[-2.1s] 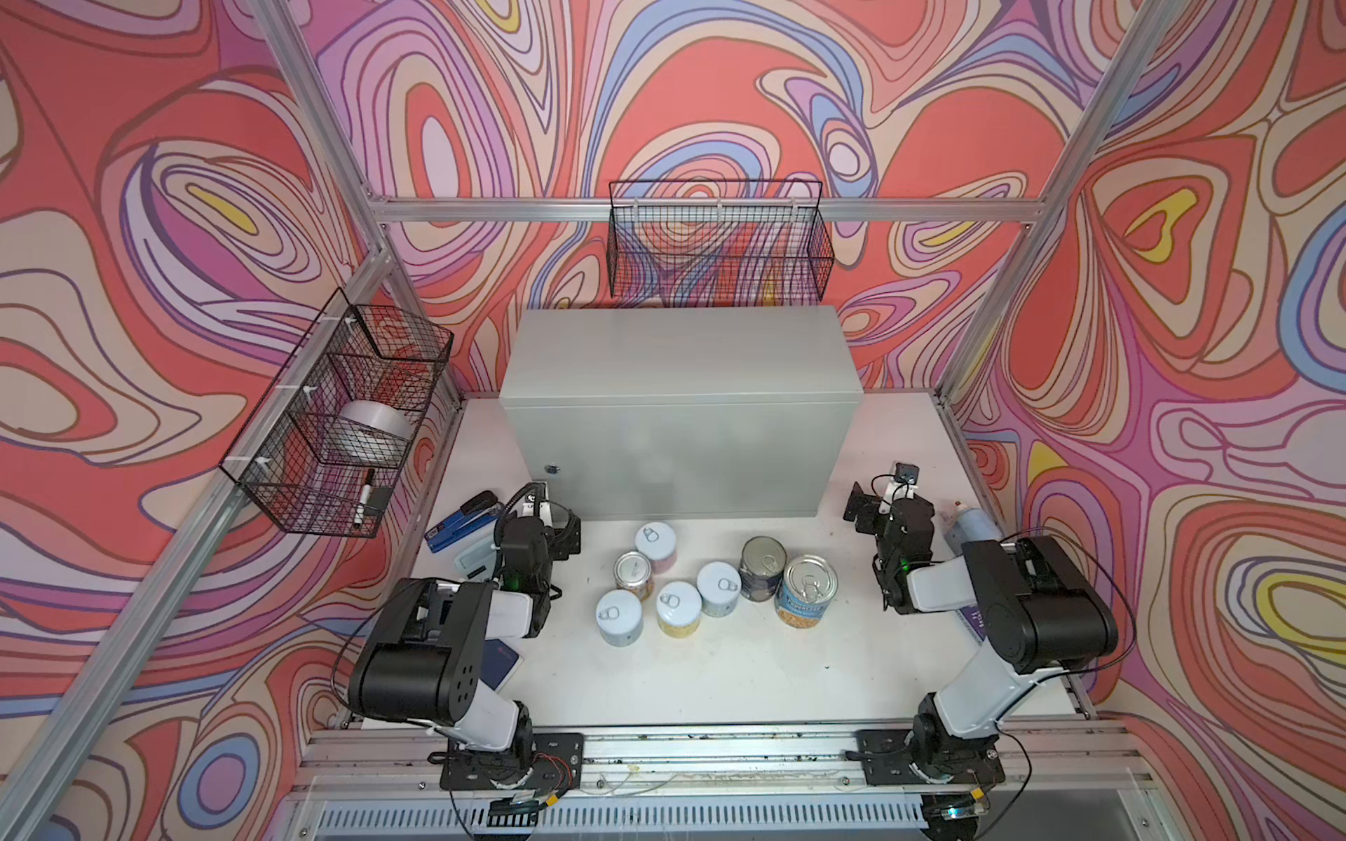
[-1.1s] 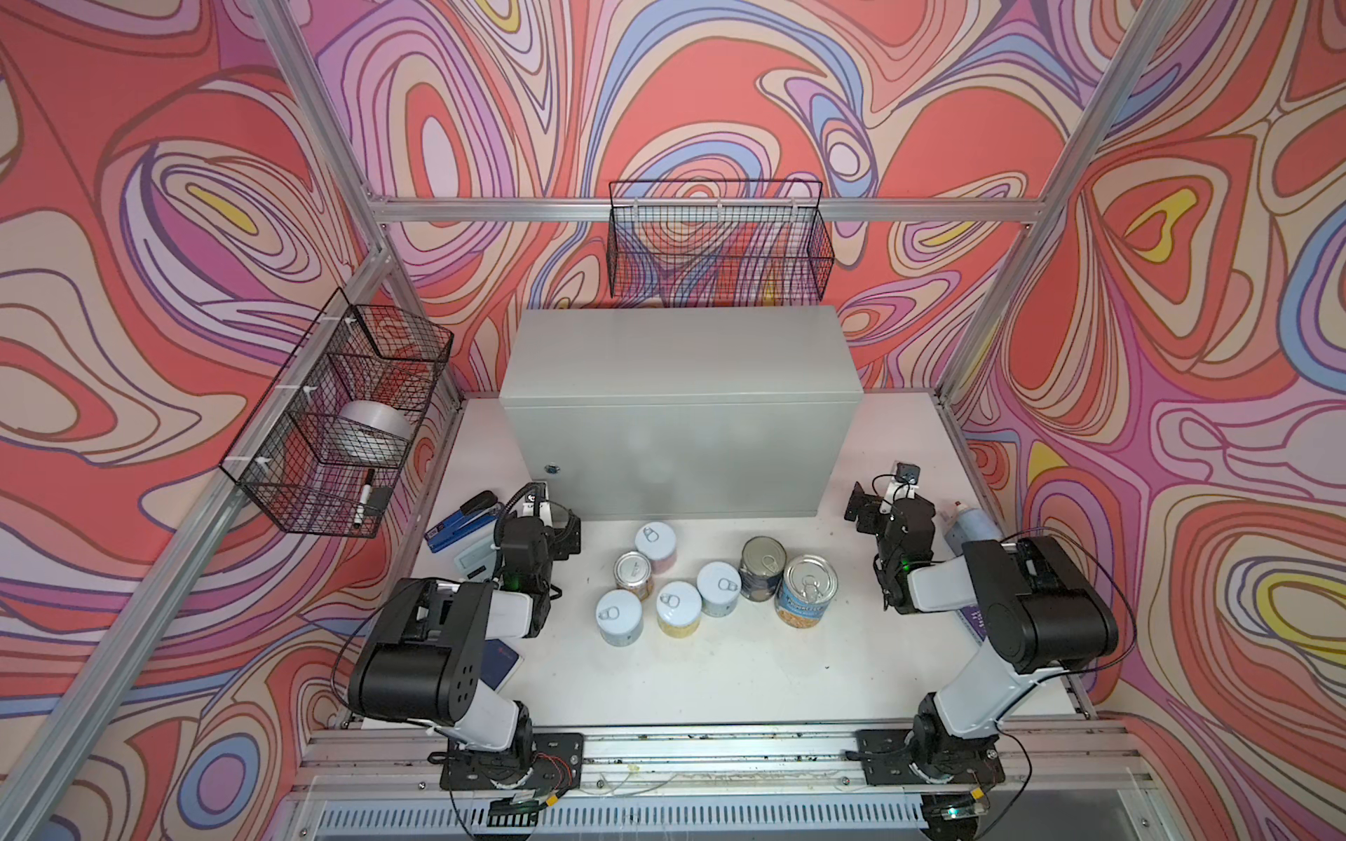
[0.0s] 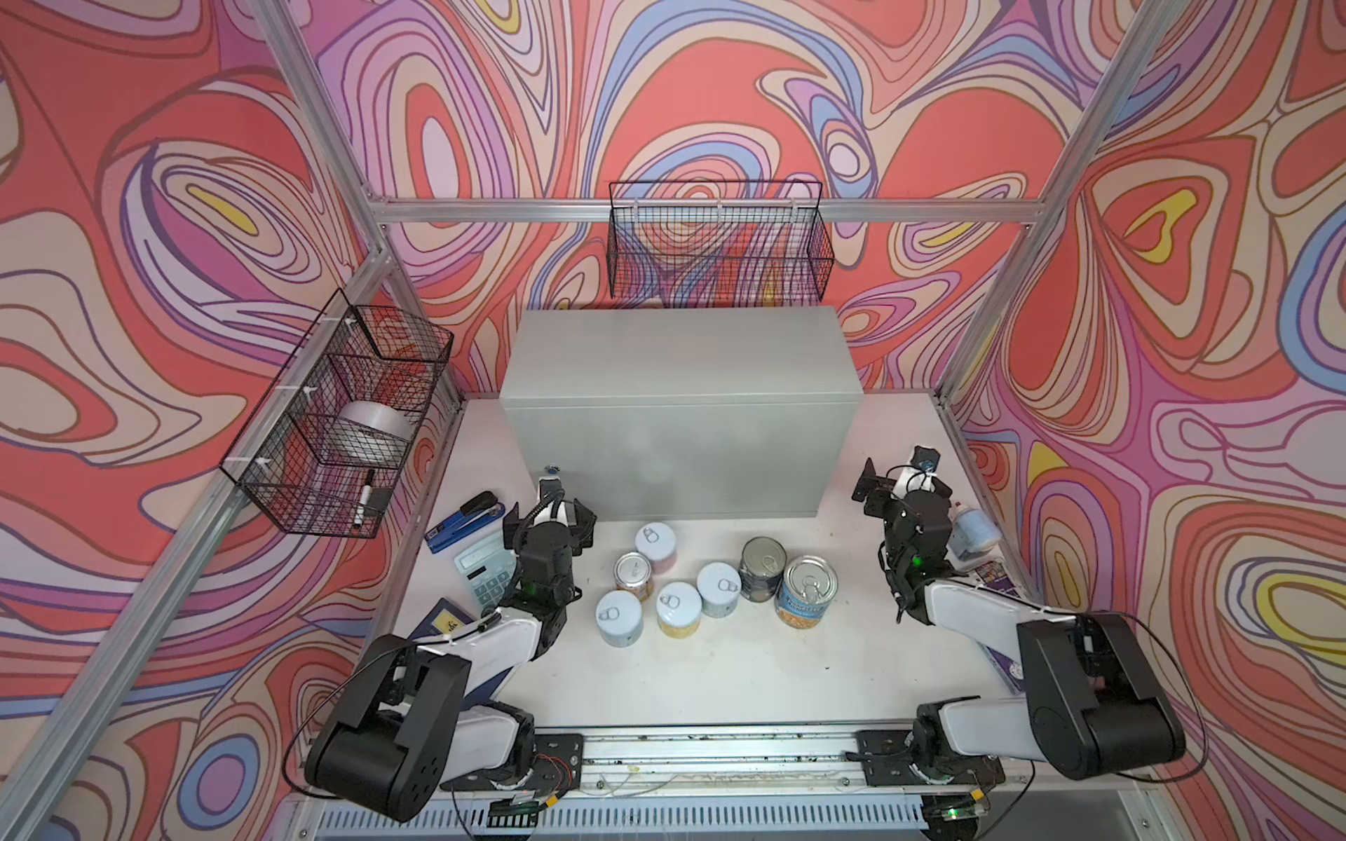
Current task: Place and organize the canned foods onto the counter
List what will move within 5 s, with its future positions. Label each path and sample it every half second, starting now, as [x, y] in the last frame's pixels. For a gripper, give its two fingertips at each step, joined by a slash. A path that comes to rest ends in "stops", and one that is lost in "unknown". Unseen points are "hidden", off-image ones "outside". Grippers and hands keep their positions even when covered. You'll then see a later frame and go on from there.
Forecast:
robot's left gripper: [520, 503]/[576, 501] [546, 495]/[606, 493] [571, 550]/[633, 555] [556, 628]/[609, 624] [569, 633]/[627, 632] [580, 624]/[635, 623] [584, 619]/[641, 618] [586, 616]/[639, 615] [589, 608]/[632, 606] [593, 593]/[637, 592] [585, 595]/[635, 594]
robot's right gripper: [868, 461]/[923, 472] [863, 453]/[915, 467] [816, 494]/[867, 497] [815, 505]/[867, 506] [813, 501]/[865, 502] [808, 497]/[858, 500] [800, 499]/[848, 502] [789, 500]/[837, 501] [784, 503]/[833, 501] [762, 515]/[811, 502] [762, 517]/[812, 503]

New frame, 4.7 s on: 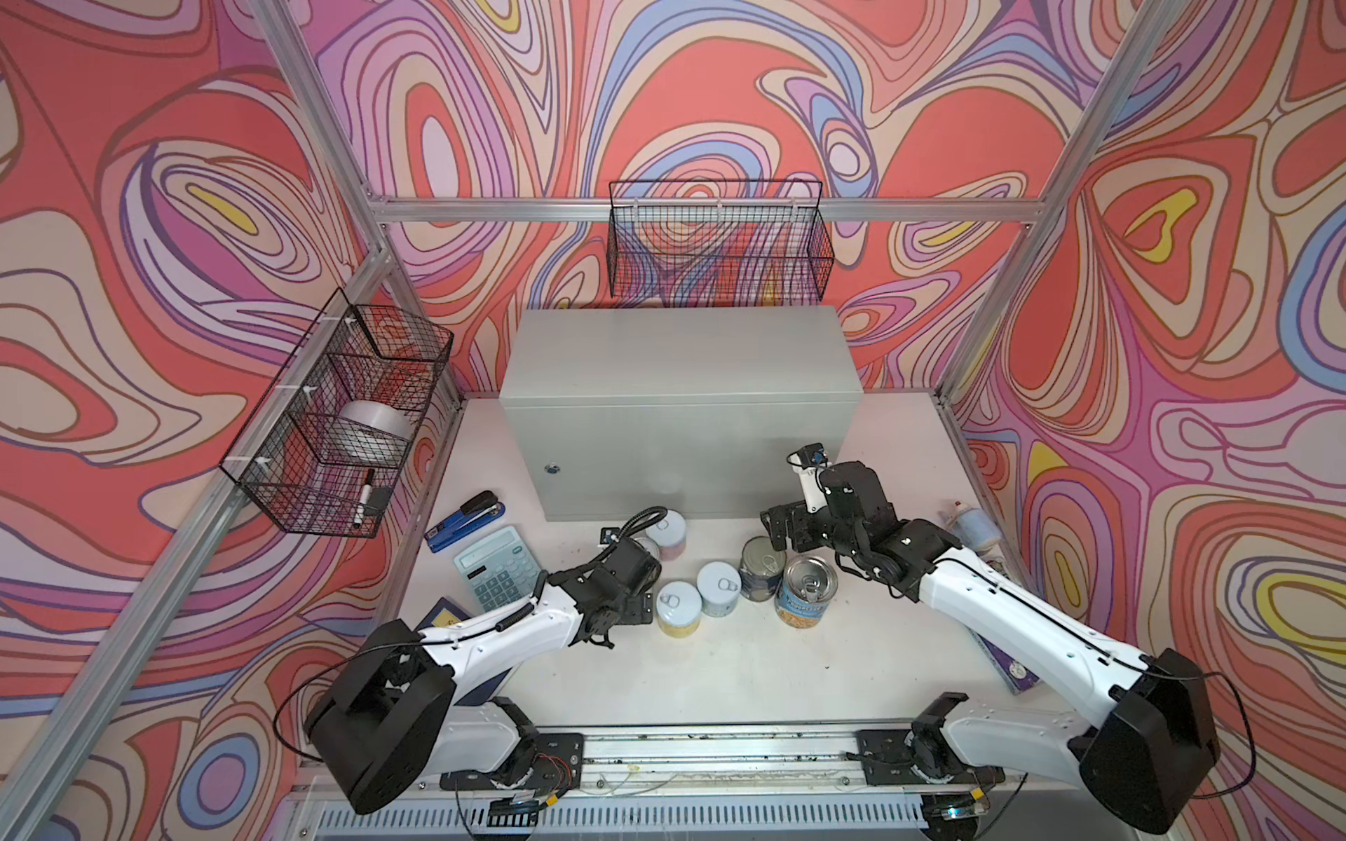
pale blue can: hidden hidden hidden hidden [627, 547] [633, 541] [638, 536] [641, 533] [645, 530] [649, 526] [654, 522]
robot's left gripper: [592, 598]/[641, 598] [580, 591]/[630, 588] [587, 592]/[627, 591] [590, 555]/[634, 555] [597, 533]/[642, 533] [597, 515]/[644, 516] [602, 513]/[650, 515] [611, 509]/[657, 512] [618, 505]/[664, 511] [621, 503]/[667, 509] [619, 487]/[680, 491]
robot's right gripper: [762, 517]/[812, 503] [762, 517]/[812, 503] [747, 530]/[796, 509] [693, 613]/[722, 562] [651, 609]/[678, 553] [620, 566]/[653, 510] [609, 555]/[644, 500] [607, 545]/[644, 493] [615, 531]/[647, 492] [617, 528]/[649, 490] [626, 529]/[659, 493]

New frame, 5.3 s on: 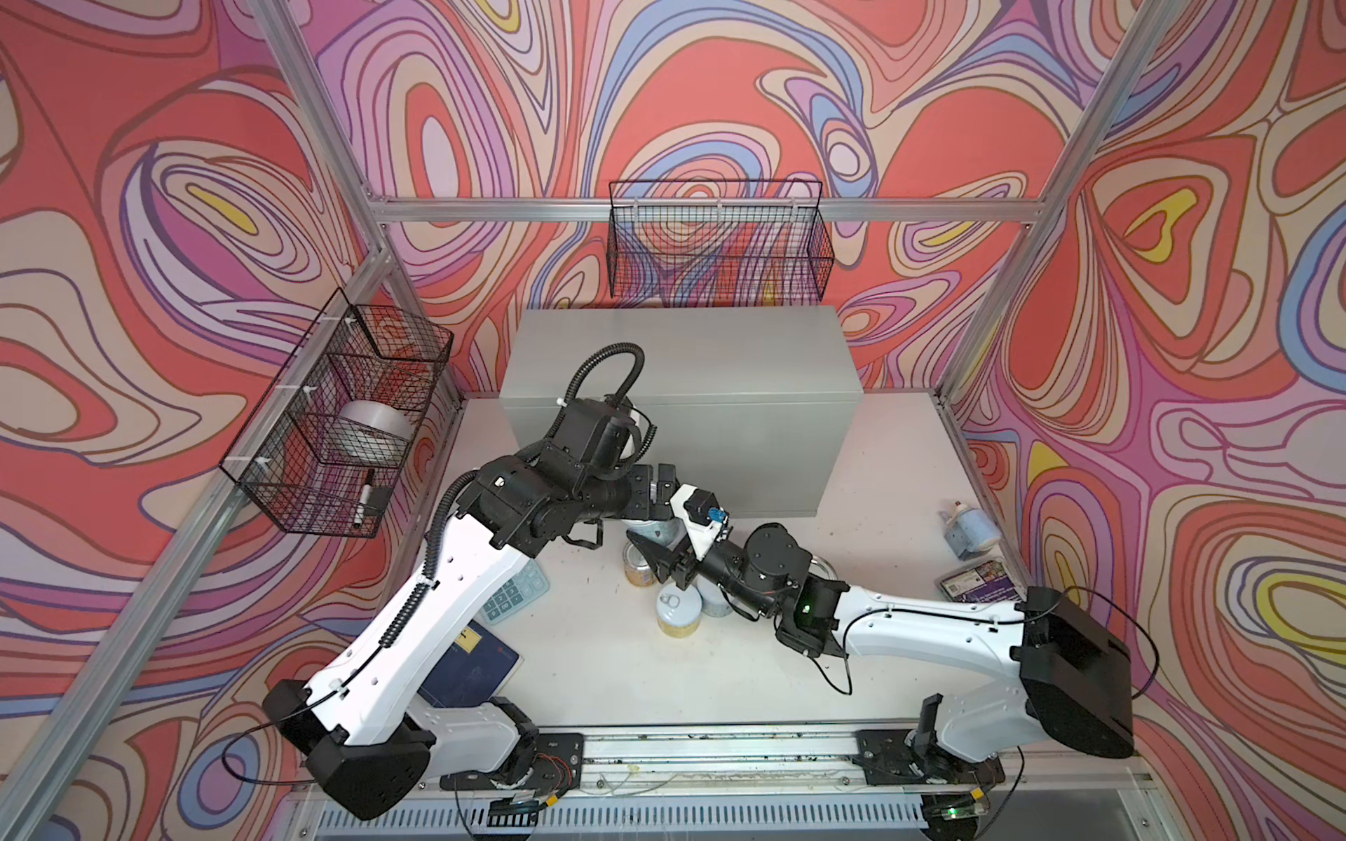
pale blue can: [656, 519] [662, 507] [672, 479] [710, 372] [750, 329] [789, 305] [812, 303] [812, 322] stops
robot's left gripper: [615, 485]/[677, 488] [574, 465]/[640, 458] [530, 490]/[598, 480] [541, 512]/[607, 511] [545, 511]/[610, 511] [546, 517]/[611, 518] [548, 517]/[613, 519] [558, 512]/[621, 515] [560, 508]/[623, 512] [561, 511]/[624, 515] [578, 552]/[636, 556]
robot's right gripper: [628, 533]/[661, 496] [637, 533]/[670, 496] [648, 500]/[686, 463] [679, 389]/[728, 361] [753, 320]/[798, 308] [768, 307]/[811, 301] [789, 305]/[833, 304] [791, 324]/[836, 322] [784, 327]/[841, 324] [799, 336]/[859, 336] [836, 384]/[899, 385]

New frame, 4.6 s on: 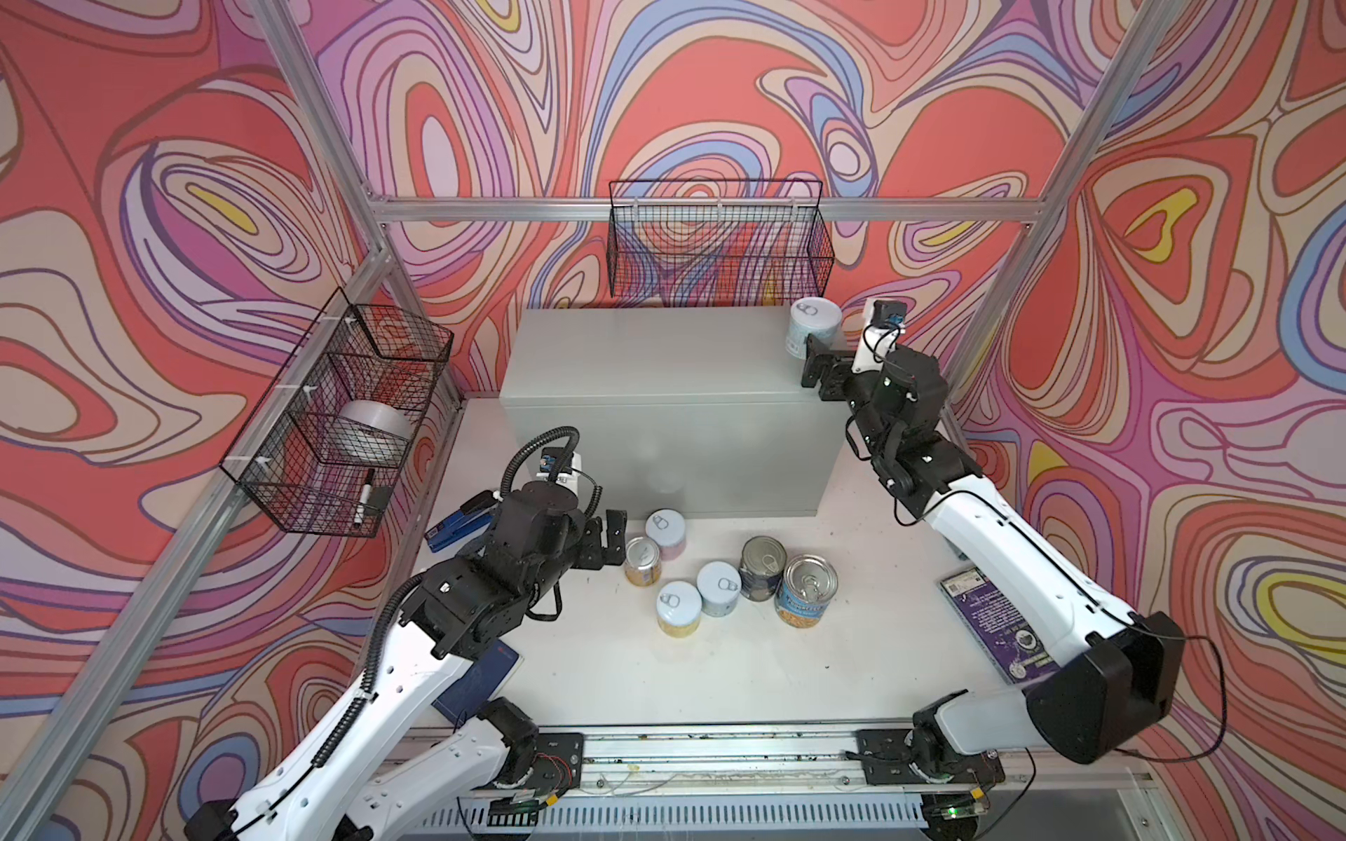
small orange-yellow can: [642, 561] [642, 561] [642, 561] hidden hidden hidden hidden hidden [608, 446] hidden hidden
robot's left gripper: [562, 513]/[624, 516] [588, 572]/[643, 575] [602, 575]/[653, 581] [616, 557]/[660, 562] [619, 561]/[660, 565] [627, 553]/[662, 557] [617, 543]/[653, 548] [598, 479]/[642, 484] [572, 429]/[620, 436] [553, 376]/[605, 383] [530, 351]/[580, 354]
robot's right gripper: [810, 338]/[871, 339] [843, 404]/[906, 406] [834, 474]/[890, 477] [833, 500]/[886, 500] [825, 510]/[873, 508] [814, 521]/[858, 518] [793, 520]/[832, 514] [783, 513]/[820, 507] [774, 511]/[808, 504] stops

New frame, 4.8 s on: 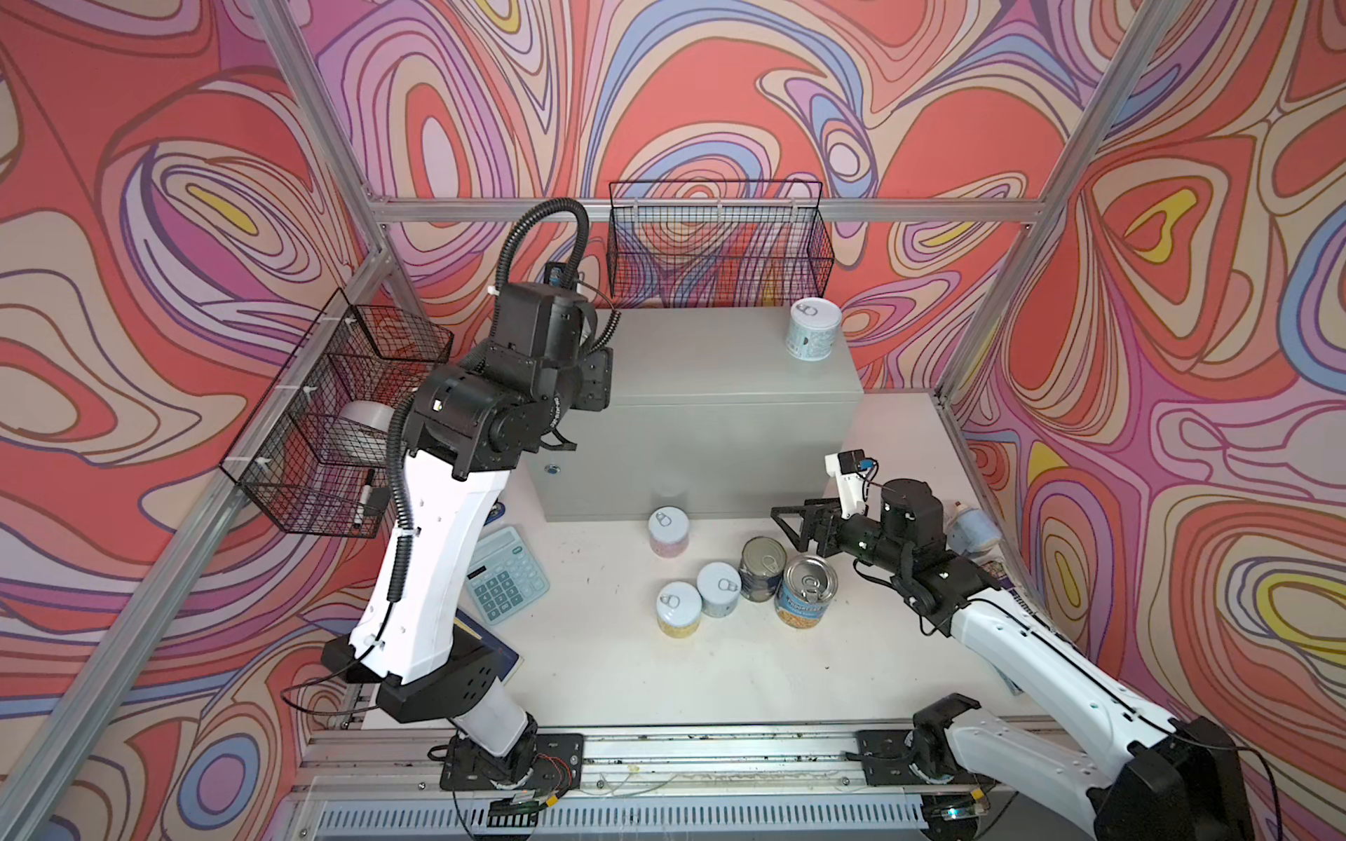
robot's left gripper: [549, 356]/[600, 362] [524, 345]/[572, 346] [525, 337]/[569, 337] [523, 330]/[573, 332] [518, 328]/[582, 330] [525, 380]/[596, 388] [580, 459]/[638, 473] [619, 476]/[671, 495] [625, 483]/[676, 506] stops
robot's right gripper: [773, 511]/[804, 504] [777, 514]/[810, 509] [788, 513]/[823, 511] [796, 517]/[832, 518] [801, 518]/[840, 519] [811, 533]/[856, 539] [809, 552]/[855, 560] [795, 544]/[841, 547] [789, 568]/[838, 563] [783, 591]/[833, 580] [787, 587]/[833, 579]

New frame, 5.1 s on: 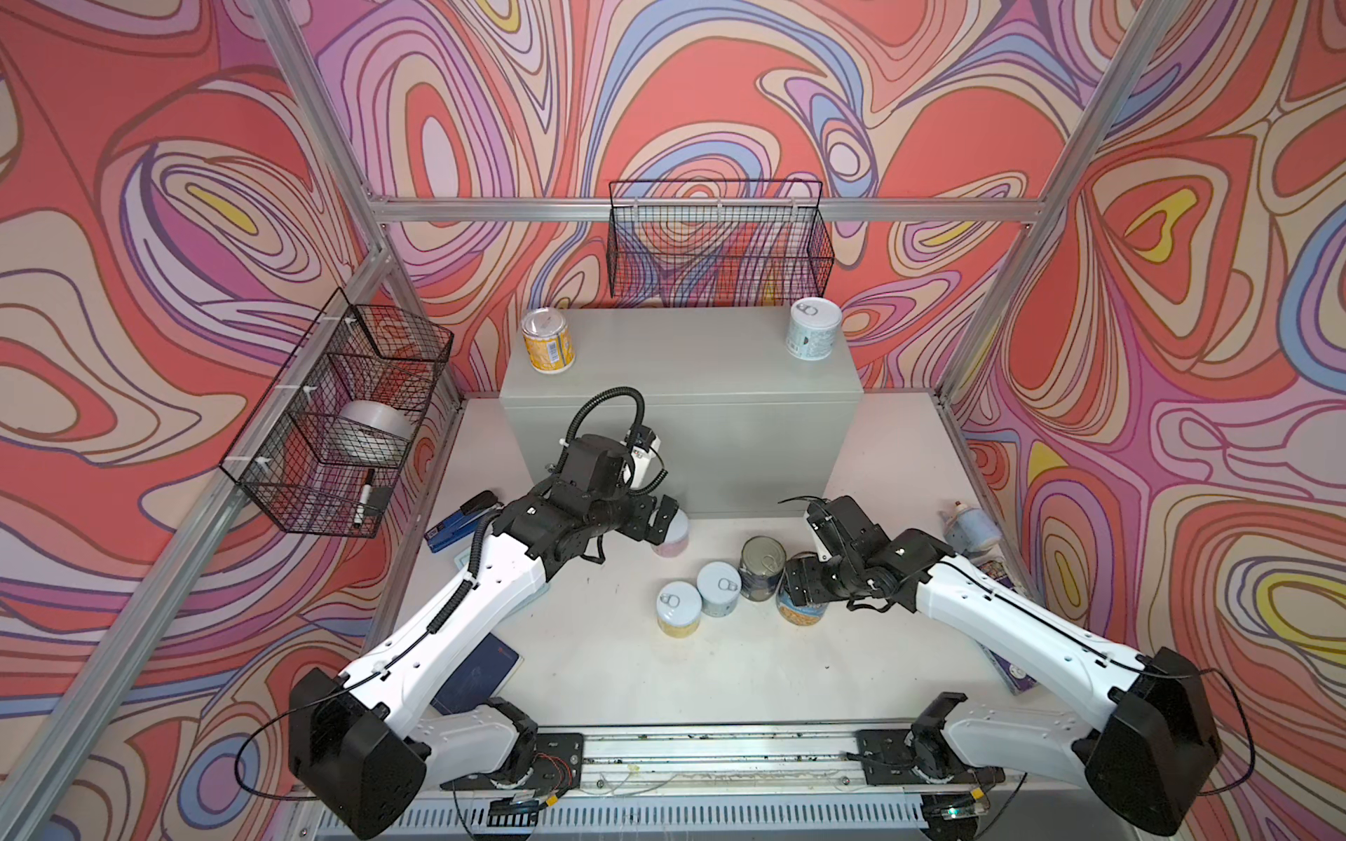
large blue and orange can: [805, 589] [810, 577] [811, 550] [805, 519] [803, 510] [803, 504] stops
robot's left gripper: [626, 485]/[677, 509] [647, 495]/[696, 523] [657, 505]/[708, 532] [702, 537]/[747, 569] [740, 518]/[780, 556] [763, 504]/[799, 546] [780, 494]/[812, 542] [790, 487]/[818, 532] [794, 483]/[822, 534] stops
robot's right gripper: [787, 585]/[835, 578] [792, 575]/[841, 569] [792, 545]/[842, 539] [793, 513]/[843, 507] [788, 507]/[838, 500] [791, 497]/[841, 493] [795, 493]/[844, 490] [800, 490]/[849, 489] stops

